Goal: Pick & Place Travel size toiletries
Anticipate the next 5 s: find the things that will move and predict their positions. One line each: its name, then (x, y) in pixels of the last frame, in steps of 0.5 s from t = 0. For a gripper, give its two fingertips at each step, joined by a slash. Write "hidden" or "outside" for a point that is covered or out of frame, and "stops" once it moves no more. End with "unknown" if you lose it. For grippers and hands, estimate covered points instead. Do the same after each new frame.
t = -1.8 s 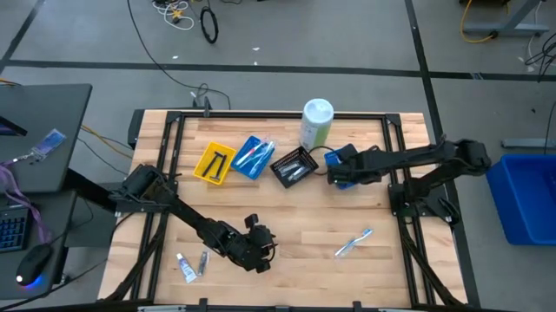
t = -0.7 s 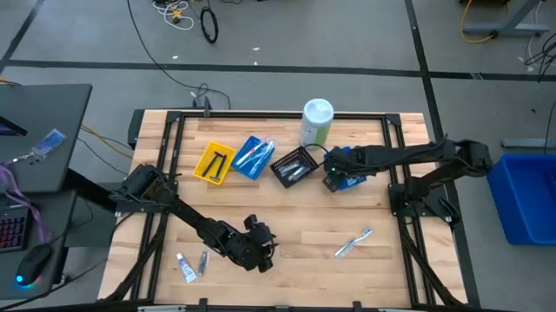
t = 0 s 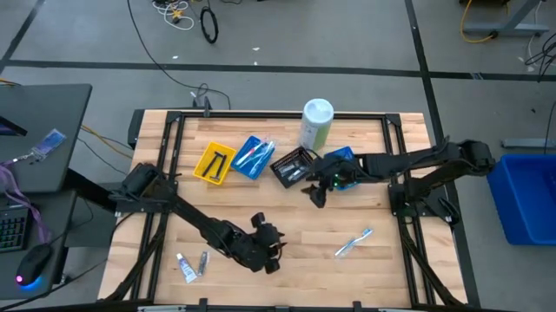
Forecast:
wrapped blue and white toothbrush: (354, 244) (354, 244) (354, 244) (354, 244) (354, 244) (348, 242) (333, 237) hidden hidden hidden hidden
robot's left gripper: (284, 235)/(286, 243) (286, 234)/(288, 242) (293, 217)/(295, 226) (293, 216)/(296, 224) (293, 215)/(296, 223) (294, 210)/(297, 218) (295, 217)/(297, 225) (310, 225)/(311, 235) (303, 224)/(305, 234) (304, 227)/(304, 229) (291, 225)/(291, 227)
robot's right gripper: (302, 190)/(307, 180) (308, 223)/(309, 214) (310, 237)/(309, 227) (309, 239)/(307, 227) (349, 251)/(344, 239) (352, 247)/(349, 239) (333, 247)/(333, 247) (314, 235)/(314, 235) (309, 229)/(309, 228) (308, 229)/(308, 227) (316, 230)/(315, 225)

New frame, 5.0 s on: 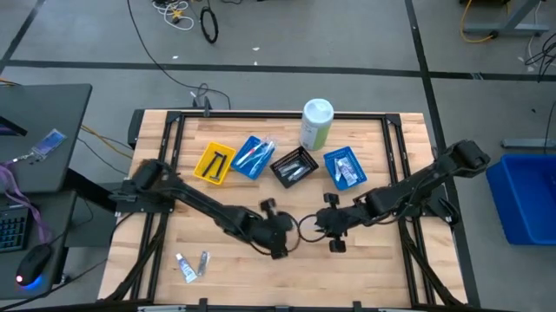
wrapped blue and white toothbrush: hidden (255, 160) (256, 149) (255, 152) (254, 151) (253, 151) (253, 150) (250, 152) stops
robot's left gripper: (291, 225)/(291, 227) (244, 169)/(245, 170) (248, 152)/(250, 153) (244, 159)/(246, 160) (244, 158)/(250, 162) (255, 155)/(261, 161) (250, 159)/(250, 159) (248, 163)/(248, 163) (249, 167)/(249, 167) (256, 181)/(257, 182) (251, 223)/(253, 229)

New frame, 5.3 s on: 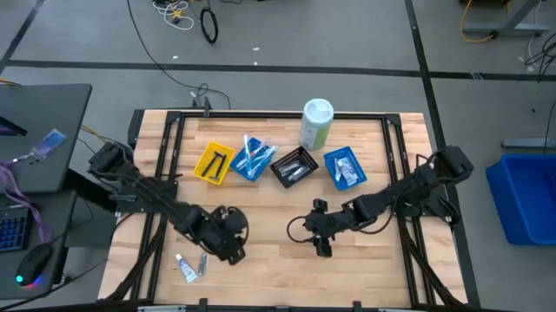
silver nail clipper: (203, 263) hidden hidden hidden hidden (280, 227) (278, 226) (282, 224) (284, 224) (293, 217) (302, 172)
robot's left gripper: (243, 232)/(246, 240) (214, 249)/(221, 254) (204, 260)/(211, 263) (197, 264)/(203, 268) (229, 242)/(231, 244) (280, 228)/(281, 231) (277, 226)/(277, 230) (282, 225)/(283, 228) (282, 223)/(283, 228) (282, 218)/(284, 227) (283, 212)/(285, 220)
robot's right gripper: (304, 240)/(304, 226) (301, 235)/(301, 223) (301, 236)/(301, 222) (300, 235)/(301, 223) (290, 242)/(287, 227) (284, 239)/(282, 226) (283, 235)/(281, 222) (282, 231)/(281, 223) (284, 229)/(284, 226) (295, 221)/(294, 218) (301, 171)/(302, 169)

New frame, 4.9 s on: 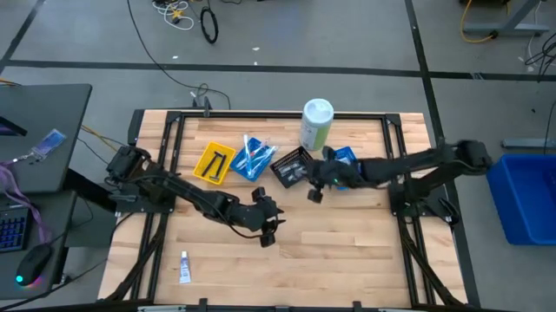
silver nail clipper: (303, 172) (295, 166) stops
small toothpaste tube: (185, 268) (185, 268) (185, 268) (185, 268) hidden hidden hidden hidden (200, 247) hidden hidden
robot's left gripper: (283, 213)/(285, 221) (284, 209)/(286, 217) (282, 211)/(284, 219) (254, 236)/(257, 243) (203, 270)/(210, 274) (179, 267)/(187, 269) (172, 259)/(180, 261) (175, 255)/(182, 257) (193, 251)/(200, 254) (208, 251)/(214, 256) (210, 243)/(215, 248)
robot's right gripper: (302, 174)/(303, 171) (292, 167)/(293, 163) (287, 176)/(289, 166) (295, 228)/(293, 220) (299, 240)/(296, 232) (295, 231)/(294, 223) stops

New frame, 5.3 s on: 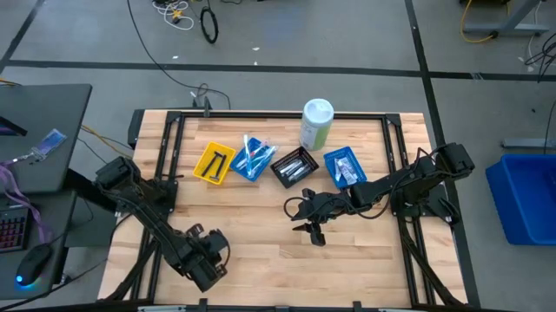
small toothpaste tube: hidden hidden hidden hidden hidden (278, 221) (280, 220) (307, 203) (327, 185) (333, 175) (339, 165)
robot's left gripper: (215, 248)/(218, 253) (209, 246)/(214, 256) (211, 247)/(215, 253) (242, 233)/(243, 235) (270, 221)/(271, 224) (273, 220)/(274, 222) (273, 220)/(273, 223) (272, 216)/(275, 223) (274, 210)/(276, 216) stops
robot's right gripper: (293, 229)/(292, 221) (293, 229)/(292, 221) (293, 229)/(292, 221) (281, 229)/(280, 219) (275, 227)/(275, 215) (276, 224)/(275, 217) (276, 223)/(276, 218) (298, 210)/(299, 206) (342, 165)/(346, 161) (343, 160)/(346, 158) (340, 164)/(346, 160)

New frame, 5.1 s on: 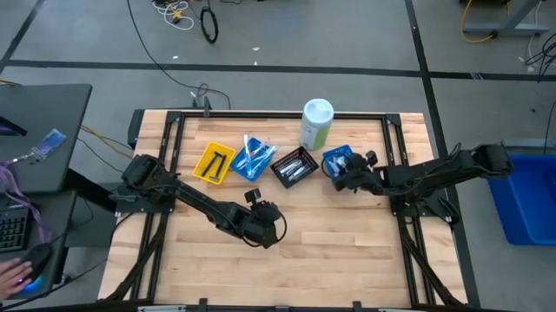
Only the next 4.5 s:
robot's left gripper: (274, 208)/(277, 215) (273, 216)/(275, 223) (255, 191)/(257, 198) (236, 183)/(238, 190) (232, 184)/(233, 191) (230, 186)/(230, 193) (229, 188)/(229, 195) (228, 187)/(228, 194) (229, 196)/(228, 203) (228, 201)/(226, 209)
robot's right gripper: (338, 164)/(344, 159) (329, 165)/(338, 157) (328, 186)/(329, 177) (348, 195)/(348, 195) (363, 208)/(363, 208) (361, 210)/(361, 210) (363, 211)/(363, 211) (365, 210)/(365, 210) (361, 211)/(361, 211) (359, 214)/(359, 214)

